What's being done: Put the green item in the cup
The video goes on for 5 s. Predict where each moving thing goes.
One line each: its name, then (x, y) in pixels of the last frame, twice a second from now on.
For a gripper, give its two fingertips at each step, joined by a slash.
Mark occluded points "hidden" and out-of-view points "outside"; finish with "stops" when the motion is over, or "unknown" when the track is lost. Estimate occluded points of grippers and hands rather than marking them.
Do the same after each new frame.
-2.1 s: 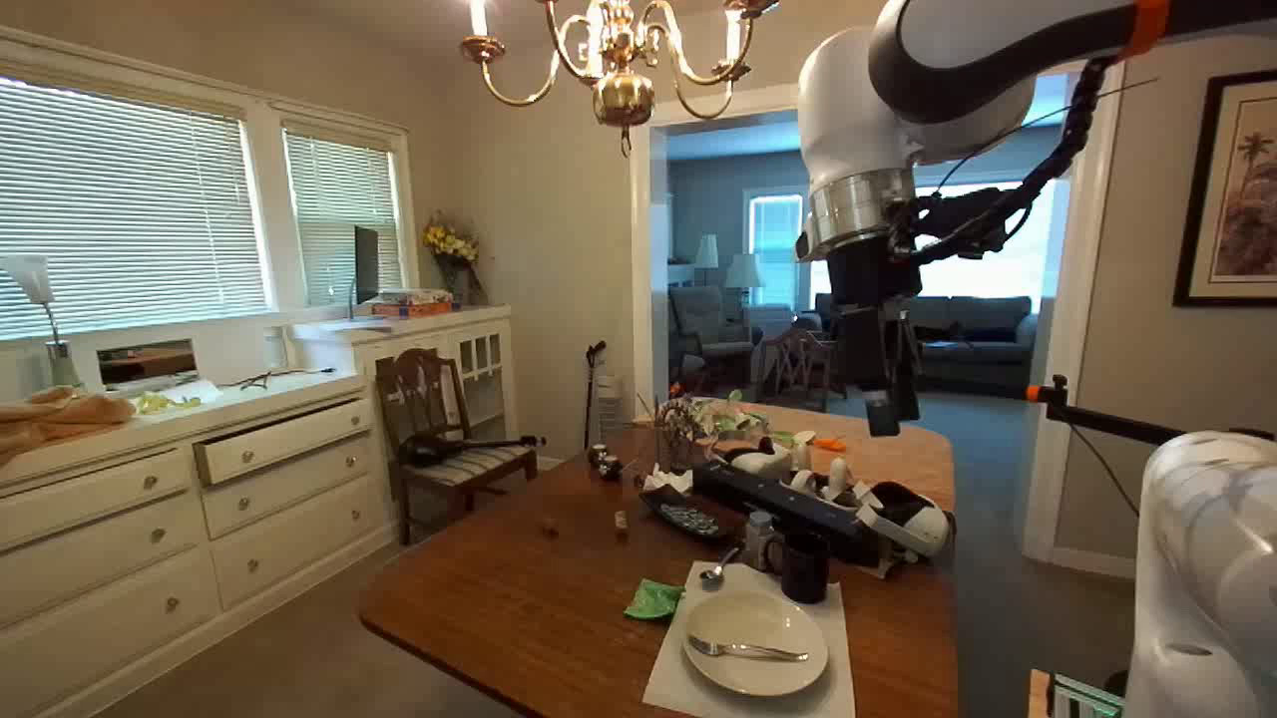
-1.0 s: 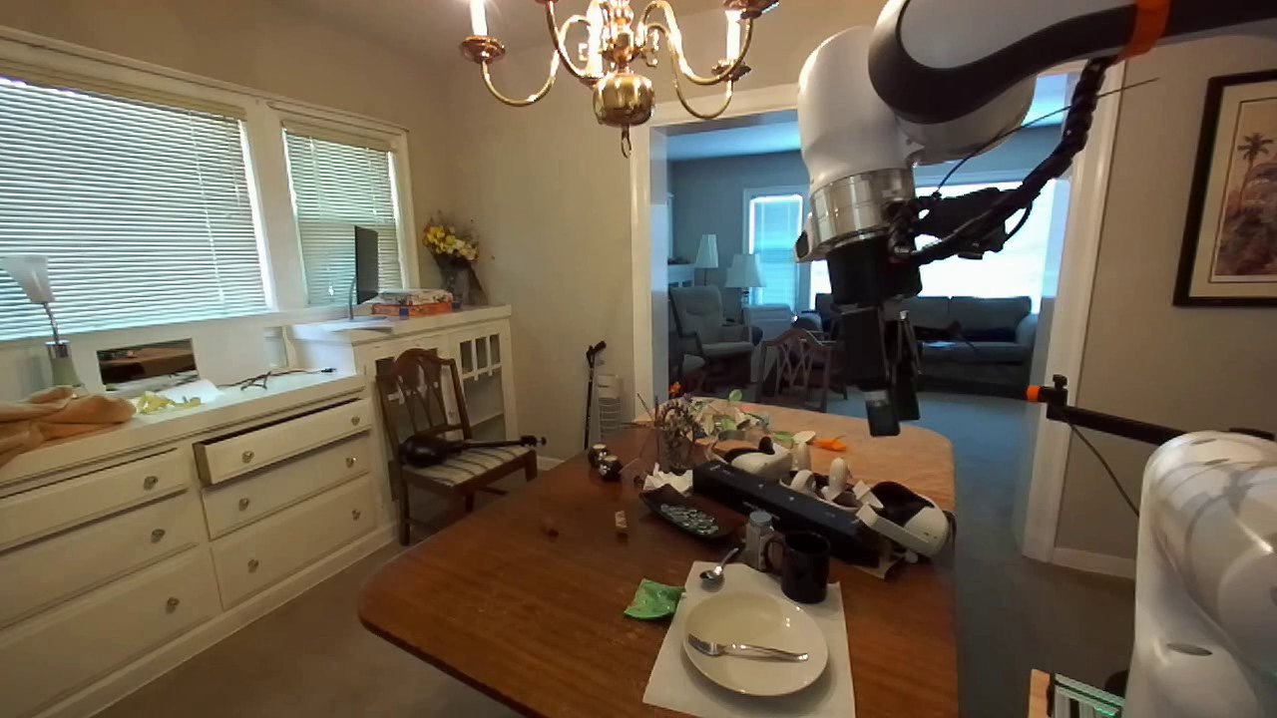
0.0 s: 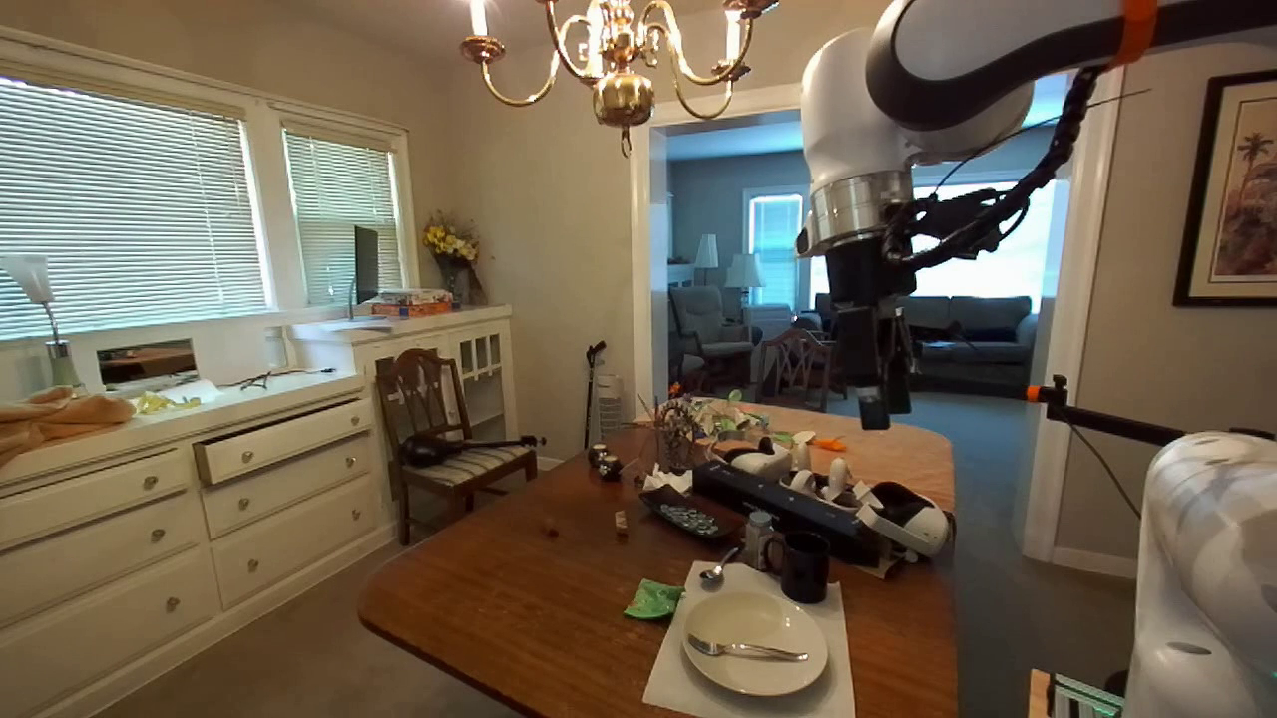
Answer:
gripper: (898, 414)/(877, 430) (827, 412)/(816, 427) (768, 430)/(750, 445) (735, 457)/(714, 473) (729, 460)/(707, 475) (729, 460)/(707, 475) (714, 478)/(691, 495) (674, 551)/(650, 576) (649, 541)/(625, 569) (664, 540)/(641, 569) (686, 563)/(663, 593)

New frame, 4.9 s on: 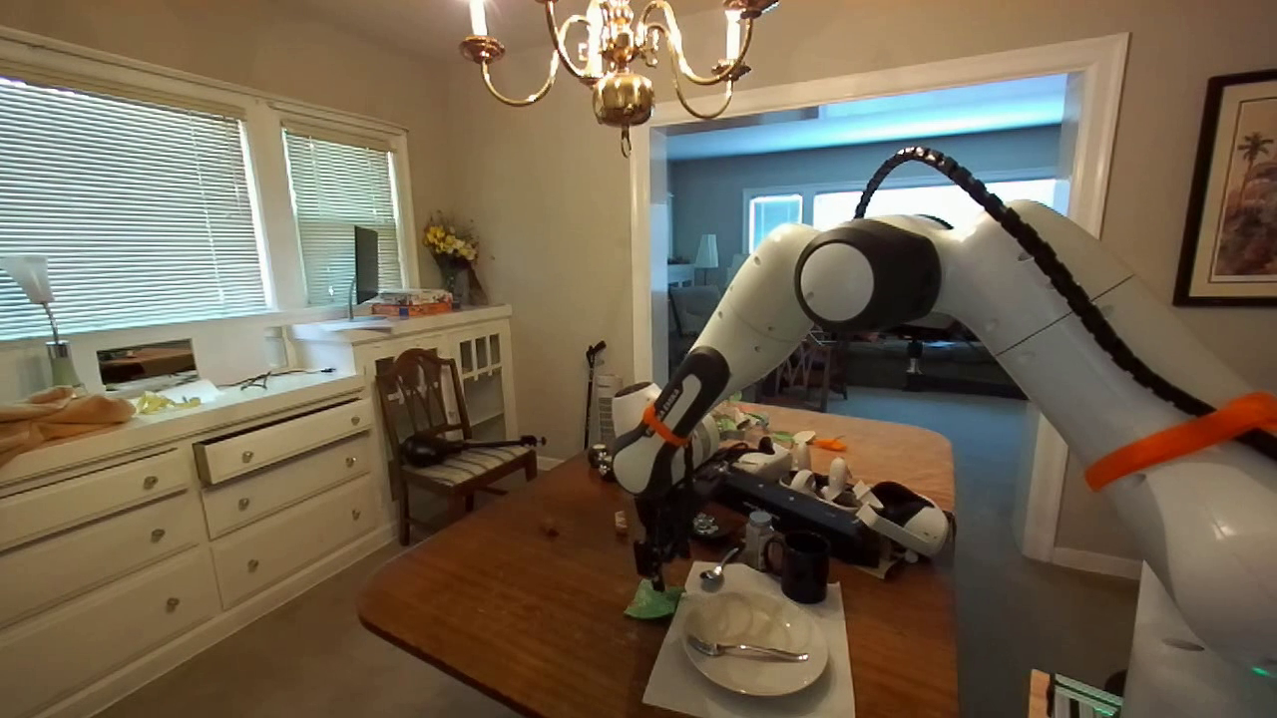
green cloth: (654, 600) (654, 600) (653, 600) (651, 600) (641, 602) (636, 592) (675, 535) (746, 516) (788, 520) (791, 515) (802, 505)
gripper: (685, 557)/(662, 587) (684, 585)/(661, 617) (682, 586)/(661, 617) (661, 587)/(642, 616) (651, 588)/(641, 604) (644, 586)/(642, 589) (676, 522)/(673, 524) (762, 490)/(760, 492) (811, 527)/(809, 529) (798, 519)/(797, 522) (806, 494)/(804, 497)

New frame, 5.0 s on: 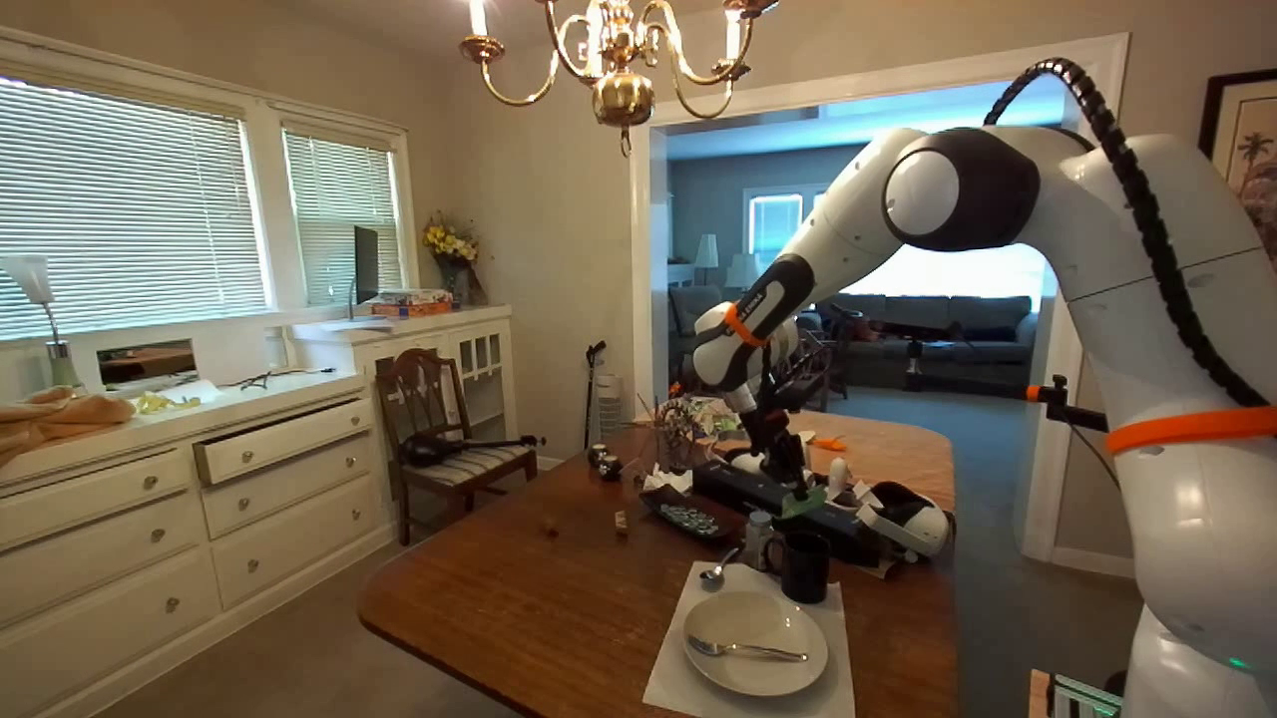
green cloth: (802, 505) (814, 514) (816, 522) (810, 528) (803, 534) (802, 534) (805, 529) (806, 523) (813, 527) stops
gripper: (806, 494)/(804, 497) (819, 502)/(817, 505) (827, 521)/(825, 523) (823, 533)/(821, 536) (808, 527)/(806, 530) (803, 528)/(800, 530) (813, 515)/(811, 517) (811, 513)/(808, 516) (821, 518)/(818, 521) (817, 529)/(815, 531) (808, 532)/(806, 535)

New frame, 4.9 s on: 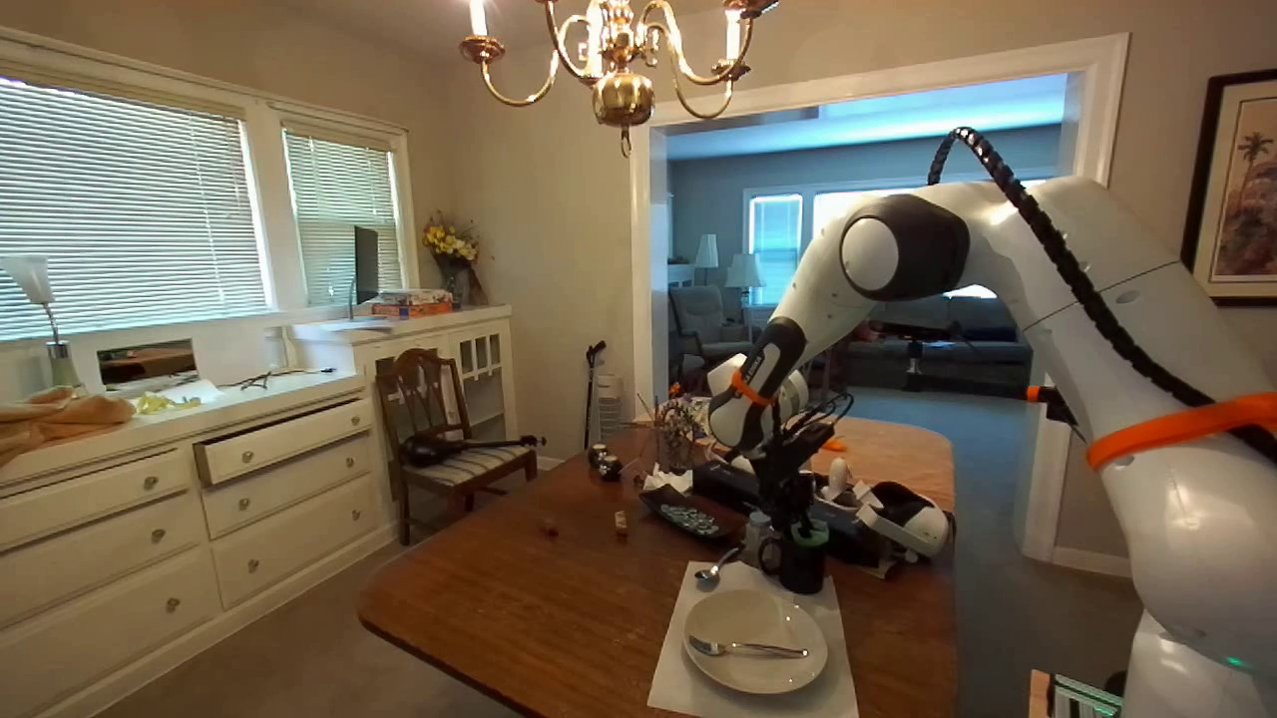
gripper: (810, 531)/(808, 534) (804, 529)/(797, 537) (793, 484)/(772, 507) (800, 469)/(781, 485) (829, 499)/(828, 500) (827, 520)/(827, 520) (821, 525)/(820, 525) (807, 539)/(807, 539) (805, 543)/(805, 543) (785, 510)/(785, 510) (798, 500)/(797, 500)

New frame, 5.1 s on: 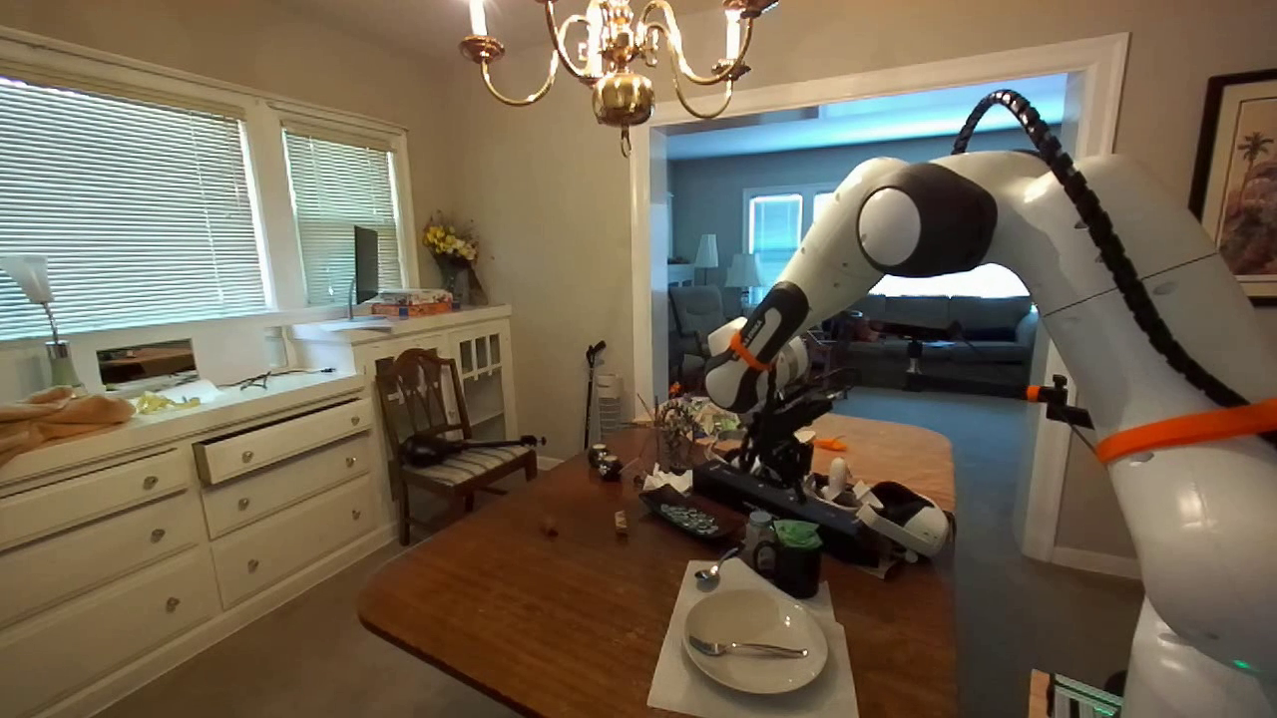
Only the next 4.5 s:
gripper: (802, 500)/(802, 501) (823, 527)/(822, 527) (826, 535)/(825, 535) (827, 533)/(827, 533) (815, 525)/(815, 525) (815, 533)/(814, 533) (824, 555)/(824, 556) (804, 539)/(803, 539) (758, 512)/(757, 512) (724, 516)/(720, 518)

